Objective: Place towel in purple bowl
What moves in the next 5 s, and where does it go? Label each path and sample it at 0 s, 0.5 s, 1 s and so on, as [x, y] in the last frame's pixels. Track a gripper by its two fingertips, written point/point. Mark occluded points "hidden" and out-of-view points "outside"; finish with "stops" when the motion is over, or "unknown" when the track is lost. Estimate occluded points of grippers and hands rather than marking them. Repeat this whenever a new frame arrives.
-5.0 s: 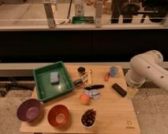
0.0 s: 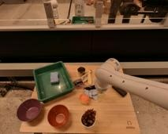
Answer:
light blue towel: [92, 94] [92, 94] [92, 94] [92, 94] [92, 94] [90, 93] [91, 93] [91, 93] [91, 93] [91, 94] [92, 99]
orange peach: [85, 99] [85, 99] [85, 99] [85, 99] [85, 99] [85, 99] [85, 99] [85, 99] [85, 99] [85, 99] [83, 104]
black knife: [94, 87] [94, 87] [94, 87] [94, 87] [94, 87] [94, 87] [94, 87] [94, 87] [94, 87] [94, 87] [93, 90]
robot's right gripper: [101, 99]/[95, 81] [99, 97]/[94, 80] [97, 97]/[93, 79] [94, 95]/[90, 78] [95, 95]/[91, 78] [96, 97]/[93, 80] [97, 100]/[94, 84] [97, 102]/[95, 86] [96, 103]/[94, 88] [95, 101]/[94, 92] [94, 97]/[94, 96]

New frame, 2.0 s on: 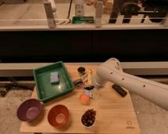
light blue towel: [92, 94] [90, 93] [91, 93] [91, 93] [91, 93] [91, 94] [92, 99] stops
orange peach: [85, 99] [85, 99] [85, 99] [85, 99] [85, 99] [85, 99] [83, 104] [78, 113] [76, 116] stops
black knife: [94, 87] [94, 87] [94, 87] [94, 87] [94, 87] [94, 87] [93, 90] stops
robot's right gripper: [95, 95]/[91, 78] [96, 97]/[93, 80] [97, 100]/[94, 84] [97, 102]/[95, 86] [96, 103]/[94, 88] [95, 101]/[94, 92] [94, 97]/[94, 96] [94, 98]/[94, 97] [94, 99]/[94, 96] [94, 100]/[91, 89] [93, 102]/[89, 87]

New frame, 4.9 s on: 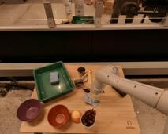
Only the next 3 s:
light blue towel: [92, 100] [92, 99] [93, 98] [94, 98] [94, 97] [95, 96] [95, 96]
robot's right gripper: [94, 102]/[90, 87] [94, 103]/[87, 88] [97, 105]/[83, 94] [95, 106]/[83, 97] [92, 102]/[88, 99] [91, 99]/[90, 99] [91, 96]/[90, 96]

